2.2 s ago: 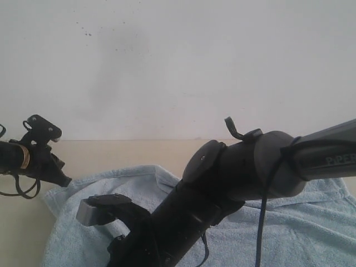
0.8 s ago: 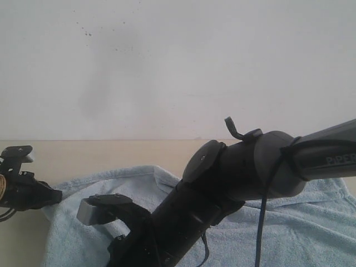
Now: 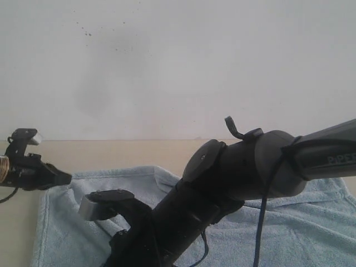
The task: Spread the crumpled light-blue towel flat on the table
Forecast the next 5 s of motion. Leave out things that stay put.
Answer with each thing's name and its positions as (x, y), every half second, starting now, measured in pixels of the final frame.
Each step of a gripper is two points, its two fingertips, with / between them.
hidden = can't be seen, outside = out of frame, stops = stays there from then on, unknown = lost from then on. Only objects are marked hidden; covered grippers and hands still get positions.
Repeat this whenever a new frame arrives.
robot's left gripper: (71, 177)/(72, 177) (89, 184)/(90, 184) (63, 257)/(65, 259) (75, 243)/(77, 244) (99, 256)/(101, 257) outside outside outside (52, 214)/(53, 215) (109, 233)/(110, 234) (117, 234)/(118, 235)
robot's right gripper: outside (242, 183)/(243, 183) (277, 203)/(278, 203) (278, 195)/(278, 194) (271, 210)/(272, 209) (270, 213)/(270, 213) (269, 208)/(269, 208) (338, 184)/(338, 184) (351, 190)/(355, 190) (334, 189)/outside (337, 193)/(337, 193)

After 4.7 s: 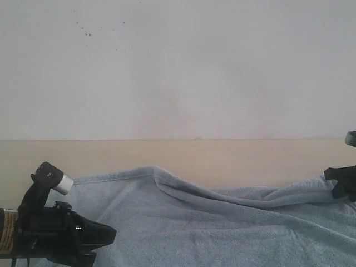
light-blue towel: (194, 224) (194, 224) (196, 221) (197, 219) (197, 219) stops
robot's left gripper: (113, 235)/(114, 236) (118, 233)/(119, 234) (117, 233)/(119, 234) (119, 241)/(120, 242) (124, 237)/(125, 238) (129, 231)/(130, 232) (129, 231)/(130, 232) (129, 231)/(130, 232) (130, 232)/(131, 234) (128, 209)/(129, 211) (13, 121)/(15, 121)
robot's right gripper: (332, 194)/(350, 198) (336, 190)/(337, 190) (343, 173)/(343, 174) (336, 152)/(349, 157) (310, 147)/(312, 148) (270, 171)/(270, 171) (269, 153)/(269, 153) (307, 179)/(307, 179) (320, 169)/(320, 169) (326, 142)/(326, 142) (312, 124)/(312, 124)

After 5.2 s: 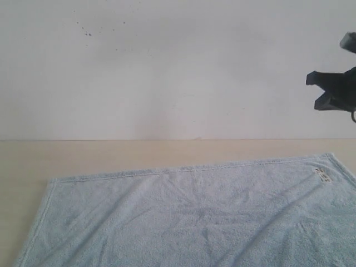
robot's right gripper: (318, 105)/(318, 105) outside outside outside outside outside outside outside outside stops

